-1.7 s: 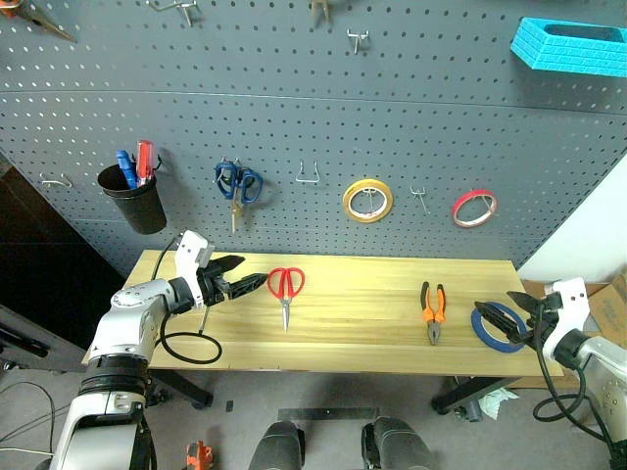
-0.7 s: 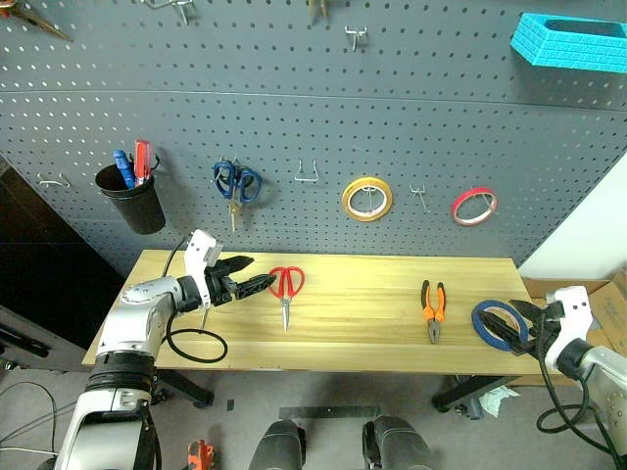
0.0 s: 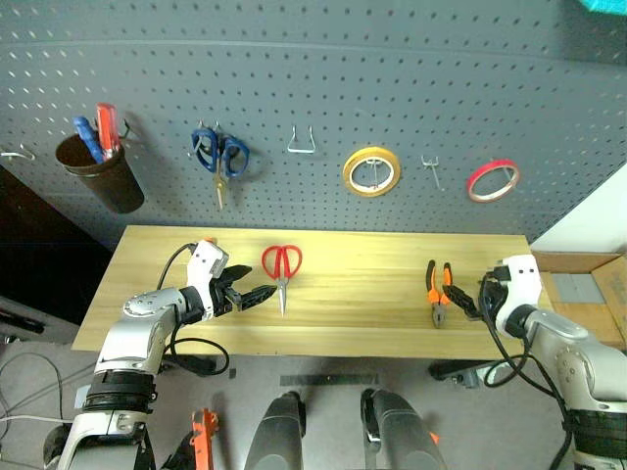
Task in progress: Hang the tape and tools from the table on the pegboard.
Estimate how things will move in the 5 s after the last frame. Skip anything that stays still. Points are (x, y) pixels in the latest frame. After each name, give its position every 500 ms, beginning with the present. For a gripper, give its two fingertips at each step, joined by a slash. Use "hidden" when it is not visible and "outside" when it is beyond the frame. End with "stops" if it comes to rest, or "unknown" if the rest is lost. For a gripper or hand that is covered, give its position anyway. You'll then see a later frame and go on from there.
blue tape roll: (506, 300) (514, 295) (522, 291) (524, 288) (522, 286) (520, 286) (513, 279) (504, 250) (482, 200) (450, 190) (432, 194)
orange and black pliers: (439, 292) (444, 283) (450, 274) (451, 271) (450, 270) (449, 269) (449, 270) (446, 273) (433, 282) (427, 289) (427, 293)
red-handled scissors: (281, 274) (280, 264) (278, 254) (278, 250) (276, 249) (275, 249) (276, 249) (276, 256) (275, 272) (275, 283) (278, 283)
black and orange screwdriver: (205, 274) (199, 263) (192, 251) (191, 248) (188, 247) (186, 247) (188, 247) (190, 254) (193, 271) hidden hidden
yellow tape roll: (371, 171) (376, 155) (380, 138) (382, 132) (381, 130) (380, 129) (380, 130) (376, 140) (361, 163) (357, 177) (358, 182)
metal peg hook: (374, 167) (380, 151) (385, 135) (387, 131) (386, 128) (386, 127) (386, 128) (381, 137) (364, 160) (359, 173) (360, 178)
left gripper: (253, 268)/(277, 287) (290, 273)/(311, 300) (327, 277)/(345, 314) (370, 290)/(386, 338) (376, 298)/(391, 350) (370, 288)/(385, 337) (360, 262)/(376, 306) (355, 226)/(372, 269) (358, 212)/(375, 255) (345, 203)/(365, 243) (329, 197)/(354, 235)
right gripper: (443, 286)/(480, 281) (465, 290)/(505, 278) (487, 295)/(529, 276) (485, 299)/(525, 278) (486, 296)/(516, 280) (494, 291)/(514, 283) (488, 286)/(504, 279) (472, 260)/(489, 254) (448, 216)/(467, 209) (420, 209)/(437, 201) (405, 211)/(421, 204)

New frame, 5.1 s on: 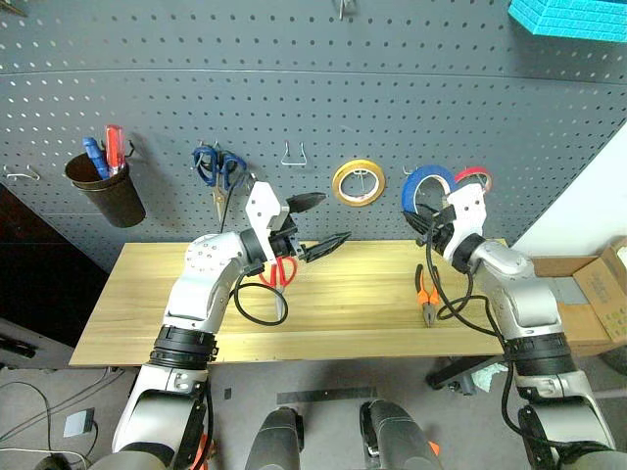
blue tape roll: (429, 195) (419, 194) (409, 194) (409, 184) (414, 169) (427, 154) (433, 143) (437, 139) (438, 139) (439, 138) (436, 146)
orange and black pliers: (427, 294) (427, 295) (426, 296) (428, 291) (431, 281) (441, 274) (447, 269) (451, 268) (450, 268) (432, 270) (386, 248)
red-handled scissors: (278, 283) (278, 284) (277, 285) (276, 279) (274, 270) (274, 260) (272, 253) stops
black and orange screwdriver: hidden hidden hidden hidden (189, 268) (190, 260) (186, 253) (184, 249) (183, 249) (181, 249) (185, 254)
yellow tape roll: (359, 183) (358, 185) (357, 187) (357, 178) (357, 163) (365, 146) (367, 135) (371, 130) (371, 129) (371, 128) (371, 137)
metal peg hook: (361, 179) (360, 181) (359, 183) (359, 174) (359, 159) (369, 143) (371, 132) (375, 127) (375, 127) (375, 125) (375, 134)
left gripper: (326, 196)/(352, 233) (328, 195)/(353, 232) (329, 194)/(355, 231) (326, 216)/(350, 254) (319, 253)/(340, 291) (313, 278)/(332, 318) (322, 277)/(341, 319) (326, 277)/(345, 319) (324, 276)/(344, 317) (315, 262)/(338, 300) (298, 230)/(325, 263)
right gripper: (403, 211)/(418, 205) (394, 212)/(416, 205) (385, 212)/(414, 205) (391, 233)/(425, 221) (406, 265)/(437, 249) (416, 269)/(447, 254) (428, 266)/(461, 256) (434, 266)/(467, 260) (438, 270)/(461, 268) (422, 276)/(440, 272) (376, 258)/(398, 247)

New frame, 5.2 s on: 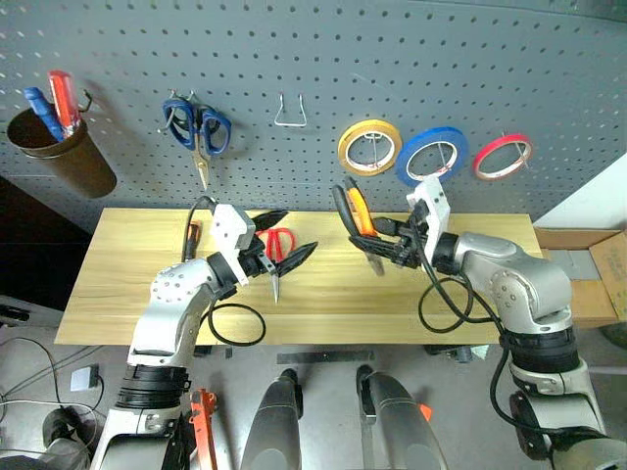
blue tape roll: (432, 157) (428, 171) (427, 173) (425, 174) (429, 175) (431, 176) (436, 168) (438, 158) (442, 151) (452, 145) (459, 146)
orange and black pliers: (360, 224) (294, 149) (286, 86) (281, 76) (292, 79) (302, 70) (307, 72) (306, 88) (310, 81) (319, 76) (322, 75)
red-handled scissors: (274, 258) (279, 265) (280, 265) (280, 265) (283, 264) (285, 264) (287, 257) (286, 251) (285, 248) stops
black and orange screwdriver: (190, 258) hidden hidden hidden hidden hidden hidden hidden hidden (205, 238) (203, 239)
yellow tape roll: (369, 147) (370, 162) (372, 164) (371, 164) (376, 165) (379, 165) (382, 157) (383, 147) (384, 141) (391, 134) (394, 134)
metal peg hook: (374, 144) hidden hidden (374, 161) (379, 161) (381, 161) (384, 153) (385, 143) (386, 137) (394, 130) (402, 120)
left gripper: (289, 211)/(317, 243) (262, 192)/(295, 221) (268, 191)/(302, 218) (271, 193)/(305, 221) (270, 196)/(304, 223) (270, 196)/(305, 222) (273, 202)/(309, 227) (267, 206)/(304, 230) (257, 210)/(294, 233) (255, 214)/(291, 235) (248, 221)/(283, 241)
right gripper: (349, 238)/(372, 221) (282, 172)/(308, 147) (273, 103)/(300, 96) (269, 99)/(293, 93) (280, 101)/(301, 95) (290, 93)/(311, 89) (294, 92)/(315, 88) (290, 101)/(318, 98) (288, 99)/(329, 95) (296, 108)/(342, 94) (311, 160)/(362, 144)

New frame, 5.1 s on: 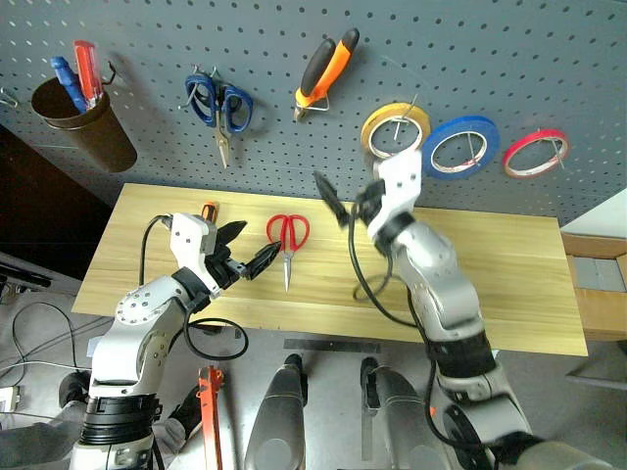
blue tape roll: (460, 147) (447, 143) (446, 142) (447, 142) (449, 142) (449, 142) (445, 141) (449, 141) (454, 140) (458, 142) (459, 142)
orange and black pliers: (322, 75) (308, 74) (306, 74) (309, 74) (313, 73) (314, 72) (310, 72) (314, 70) (318, 68) (321, 68) (324, 68)
red-handled scissors: (288, 246) (280, 247) (280, 247) (280, 246) (280, 245) (280, 244) (277, 242) (266, 229) (248, 171) (197, 118) (198, 127)
yellow tape roll: (395, 134) (378, 226) (388, 224) (389, 222) (390, 222) (390, 222) (388, 221) (391, 221) stops
metal peg hook: (404, 117) (443, 262) (468, 271) (470, 271) (470, 271) (469, 271) (468, 270) (469, 271) hidden hidden hidden
left gripper: (247, 222)/(281, 243) (252, 237)/(286, 252) (251, 250)/(286, 261) (251, 254)/(287, 261) (257, 252)/(296, 255) (264, 251)/(298, 251) (268, 252)/(278, 253) (257, 242)/(265, 243) (235, 195)/(246, 198) (187, 154)/(198, 156) (191, 160)/(201, 161)
right gripper: (315, 172)/(366, 157) (330, 249)/(363, 222) (341, 255)/(372, 228) (345, 266)/(374, 238) (349, 276)/(377, 247) (352, 284)/(379, 254) (353, 285)/(380, 256) (354, 281)/(381, 253) (356, 263)/(382, 232) (344, 233)/(373, 197) (340, 213)/(372, 175)

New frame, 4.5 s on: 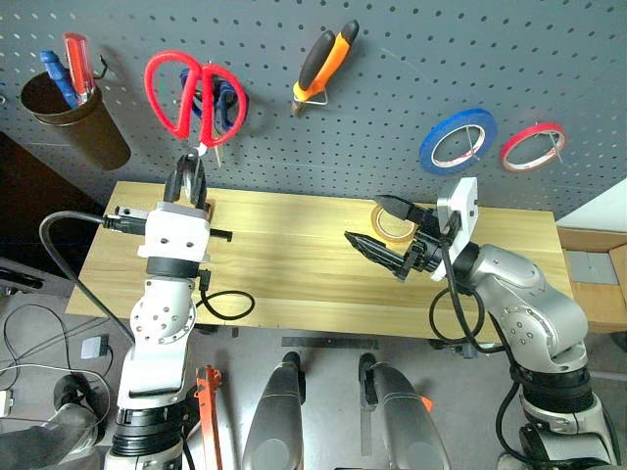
blue tape roll: (458, 142) (459, 142) (461, 143) (460, 142) (459, 142) (459, 142) (457, 140) (454, 136) (459, 133) (461, 130) (477, 134)
orange and black pliers: (321, 68) (324, 68) (327, 68) (326, 68) (326, 68) (325, 68) (324, 67) (317, 62) (319, 57) (320, 51) (339, 50)
red-handled scissors: (197, 118) (198, 127) (200, 135) (209, 137) (214, 130) (215, 121) (212, 118) (205, 117) (198, 112) (199, 108) (212, 103)
black and orange screwdriver: (201, 238) (203, 237) (204, 237) hidden hidden hidden (200, 236) (195, 236) (196, 233) (197, 230) (152, 147)
left gripper: (187, 154)/(198, 156) (191, 160)/(201, 161) (195, 165)/(204, 166) (207, 163)/(216, 164) (204, 173)/(235, 176) (186, 204)/(231, 207) (169, 236)/(212, 238) (172, 236)/(212, 237) (181, 225)/(211, 224) (192, 221)/(201, 221) (145, 144)/(162, 146)
right gripper: (344, 233)/(373, 197) (340, 213)/(372, 175) (336, 194)/(371, 154) (335, 188)/(372, 148) (336, 185)/(372, 147) (335, 190)/(371, 152) (333, 201)/(370, 164) (333, 212)/(369, 176) (332, 215)/(369, 180) (332, 217)/(367, 183) (327, 217)/(360, 181)

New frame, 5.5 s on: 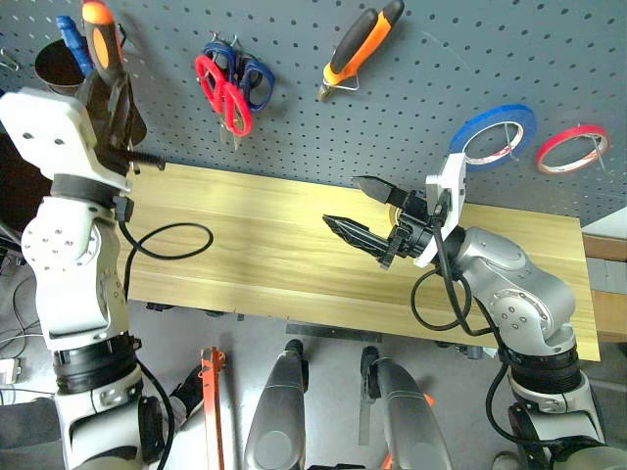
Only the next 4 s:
blue tape roll: (492, 137) (492, 138) (494, 139) (489, 138) (484, 136) (477, 139) (460, 160) (429, 191) (420, 204)
orange and black pliers: (358, 50) (359, 50) (362, 51) (359, 51) (354, 52) (349, 57) (345, 90) (329, 140) (325, 161)
red-handled scissors: (224, 99) (233, 99) (240, 101) (234, 98) (230, 96) (234, 102) (244, 127) (249, 172) (251, 190)
black and orange screwdriver: (108, 64) (77, 21) (44, 12) (54, 38) (73, 64) (102, 69) (129, 96) (155, 151) (165, 172)
yellow tape roll: (412, 215) (413, 216) (414, 216) (411, 216) (409, 216) (406, 219) (401, 234) (387, 258) (383, 270)
left gripper: (98, 67)/(123, 70) (54, 0)/(80, 1) (18, 0)/(41, 0) (33, 30)/(67, 22) (45, 57)/(87, 38) (58, 74)/(93, 57) (209, 201)/(237, 215) (241, 239)/(277, 250) (240, 253)/(281, 260)
right gripper: (322, 216)/(352, 178) (325, 216)/(355, 178) (327, 214)/(359, 176) (328, 215)/(360, 178) (329, 217)/(361, 179) (336, 221)/(366, 184) (370, 247)/(398, 216) (400, 290)/(427, 266) (421, 284)/(453, 272)

